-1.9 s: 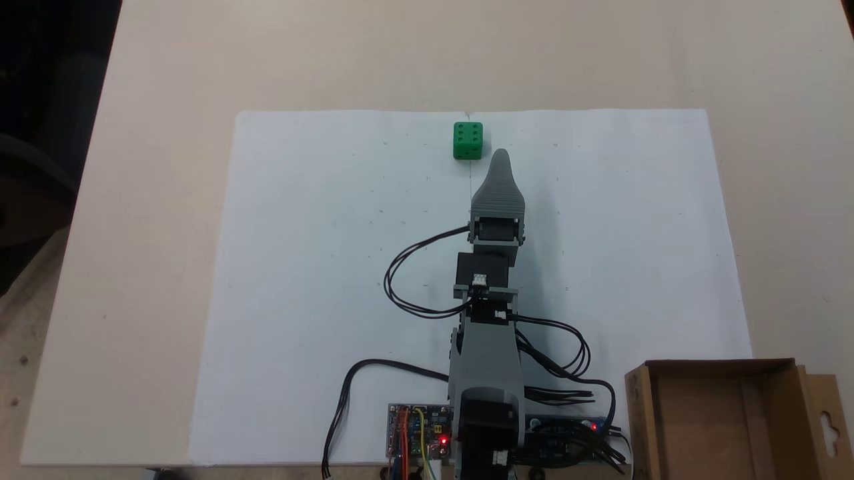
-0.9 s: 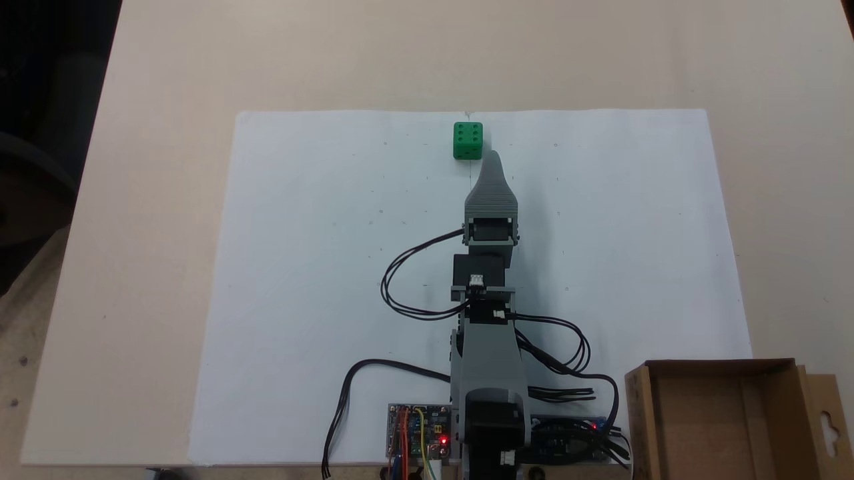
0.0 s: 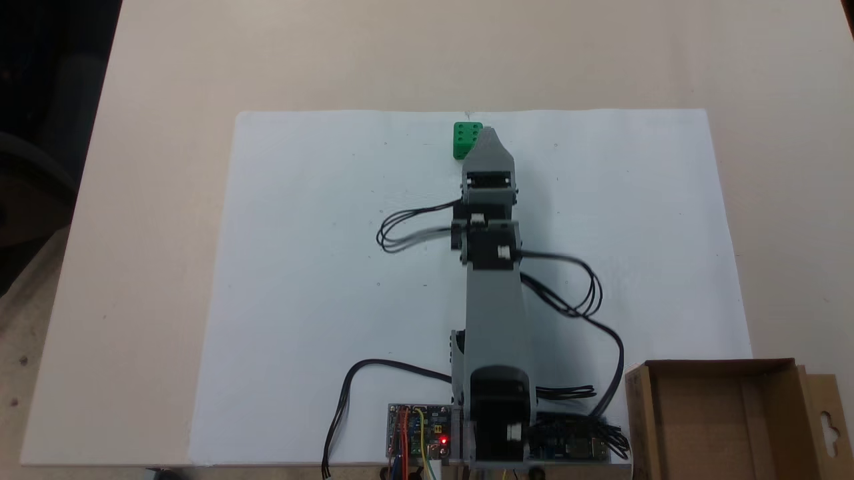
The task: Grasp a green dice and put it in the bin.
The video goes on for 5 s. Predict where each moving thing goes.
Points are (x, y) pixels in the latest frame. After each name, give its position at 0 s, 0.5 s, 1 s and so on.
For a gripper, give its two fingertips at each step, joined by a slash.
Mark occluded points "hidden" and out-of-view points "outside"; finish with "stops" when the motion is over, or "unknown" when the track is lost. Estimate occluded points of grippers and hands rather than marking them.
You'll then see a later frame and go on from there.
gripper: (485, 126)/(481, 165) (483, 121)/(480, 163) (472, 111)/(471, 150) (469, 96)/(464, 134) (462, 102)/(455, 137) (465, 111)/(458, 145) (467, 113)/(460, 146) (470, 121)/(462, 153) (470, 125)/(463, 154) (472, 123)/(464, 152) (472, 130)/(466, 152)

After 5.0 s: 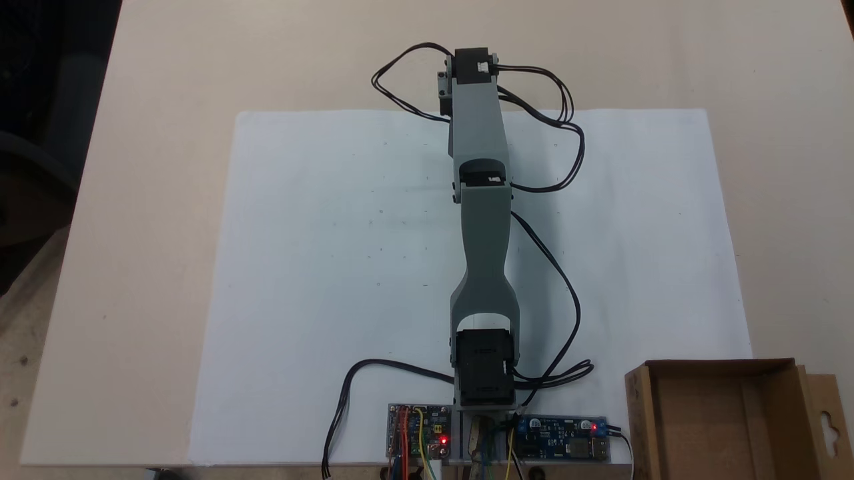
gripper: (472, 130)/(466, 152) (473, 132)/(468, 150) (547, 96)/(536, 117) (678, 148)/(654, 165) (777, 276)/(744, 287) (793, 380)/(758, 385) (788, 423)/(757, 426) (766, 415)/(715, 421) (845, 366)/(780, 385) (754, 140)/(706, 181) (547, 78)/(532, 127)

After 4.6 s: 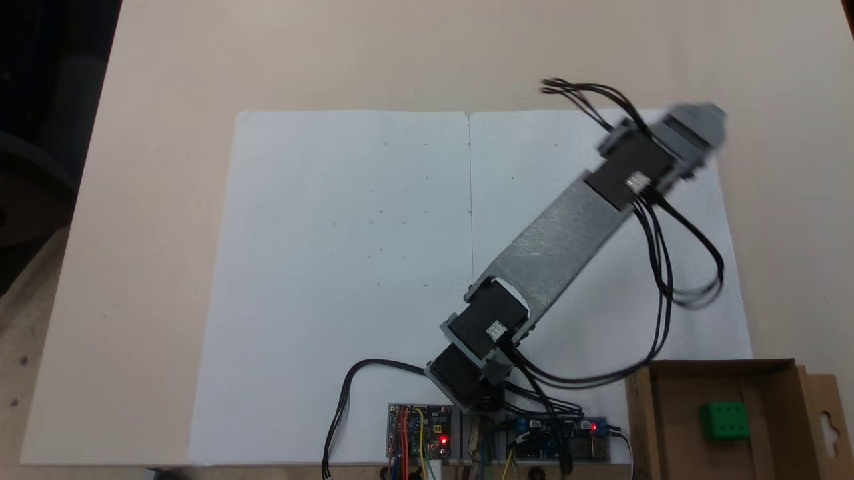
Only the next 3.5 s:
gripper: (717, 108)/(675, 153) (523, 100)/(512, 147) (489, 145)/(483, 189) (482, 183)/(476, 220) (490, 168)/(483, 198) (495, 156)/(487, 177) stops

